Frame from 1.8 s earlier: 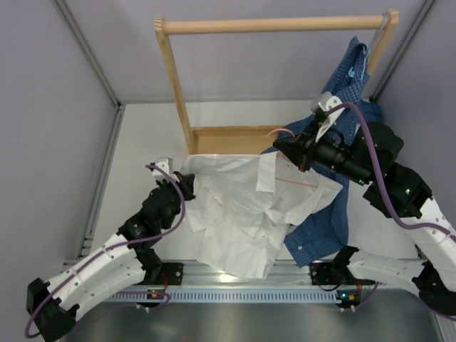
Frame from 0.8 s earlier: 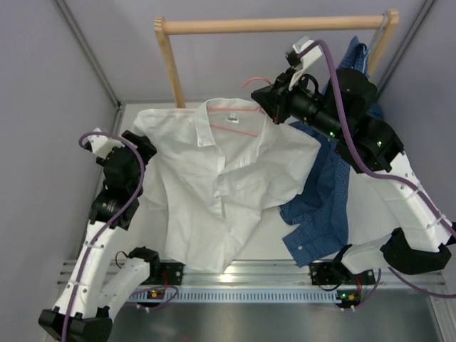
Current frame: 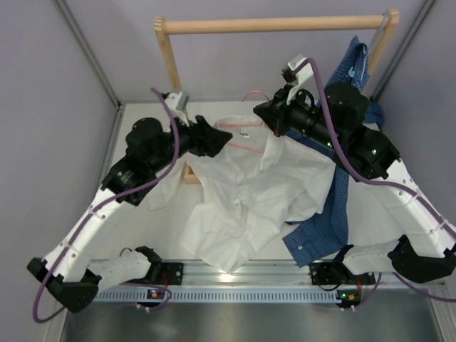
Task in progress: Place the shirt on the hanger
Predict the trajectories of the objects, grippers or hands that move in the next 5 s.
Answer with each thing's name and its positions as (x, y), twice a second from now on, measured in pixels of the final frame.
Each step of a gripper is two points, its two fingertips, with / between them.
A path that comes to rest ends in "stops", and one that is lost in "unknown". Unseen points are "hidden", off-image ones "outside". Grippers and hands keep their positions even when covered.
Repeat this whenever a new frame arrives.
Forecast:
white shirt: (244, 188) (246, 191) (247, 192) (247, 193) (249, 199) (249, 206) (249, 204) (249, 201) (248, 200) (245, 205) (244, 208)
pink hanger: (247, 134) (248, 136) (249, 137) (258, 144) (272, 155) (282, 165) (276, 162) (273, 162) (272, 163) (268, 170) (266, 175)
robot's left gripper: (214, 129)/(231, 133) (223, 135)/(223, 135) (226, 136)/(226, 136) (200, 127)/(226, 143) (234, 123)/(244, 155) (240, 135)/(240, 161) (248, 143)/(244, 167) (247, 149)/(245, 160) (246, 154)/(246, 155) (240, 159)/(240, 160) (239, 165)/(238, 165)
robot's right gripper: (255, 110)/(255, 110) (252, 112)/(252, 112) (244, 112)/(244, 112) (252, 117)/(252, 117) (283, 136)/(283, 136) (280, 145)/(280, 145) (271, 140)/(271, 140) (268, 140)/(268, 140) (266, 152)/(273, 139) (316, 193)/(325, 174) (293, 197)/(298, 181)

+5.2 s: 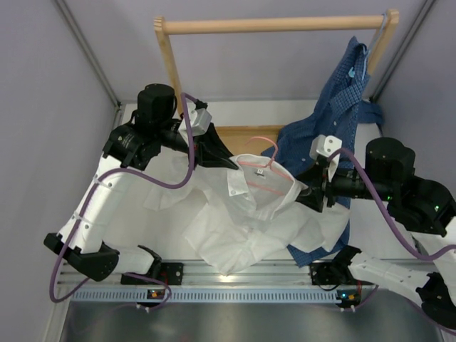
white shirt: (244, 208) (244, 207) (246, 207) (249, 203) (258, 165) (296, 123) (290, 141) (273, 154) (261, 157) stops
pink hanger: (266, 175) (268, 173) (269, 172) (269, 164) (286, 98) (326, 55) (303, 68) (262, 67) (241, 63) (236, 69) (237, 72)
robot's left gripper: (239, 165)/(238, 165) (241, 163)/(241, 164) (242, 163)/(241, 164) (244, 140)/(243, 158) (136, 89)/(169, 98) (144, 149)/(174, 154) (152, 157)/(181, 160) (113, 162)/(140, 151) (117, 166)/(142, 154) (118, 165)/(143, 153) (129, 163)/(155, 155)
robot's right gripper: (288, 196)/(292, 181) (314, 202)/(324, 176) (284, 191)/(287, 177) (288, 173)/(288, 173) (307, 114)/(307, 114) (342, 75)/(342, 75) (307, 108)/(307, 108) (262, 88)/(262, 88) (244, 80)/(244, 80) (234, 88)/(239, 88) (236, 105)/(268, 98)

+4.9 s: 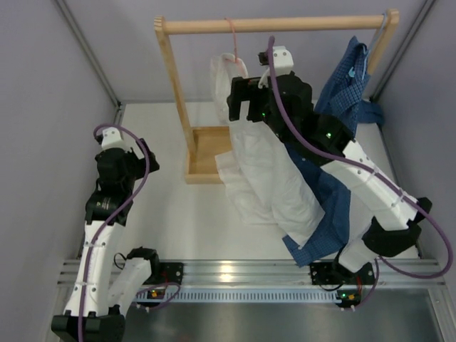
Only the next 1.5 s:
robot's left gripper: (126, 163)/(152, 154) (128, 167)/(155, 160) (118, 181)/(146, 173) (119, 184)/(146, 176)
robot's right gripper: (229, 99)/(261, 94) (308, 144)/(340, 136) (352, 169)/(385, 168) (350, 174)/(384, 174)

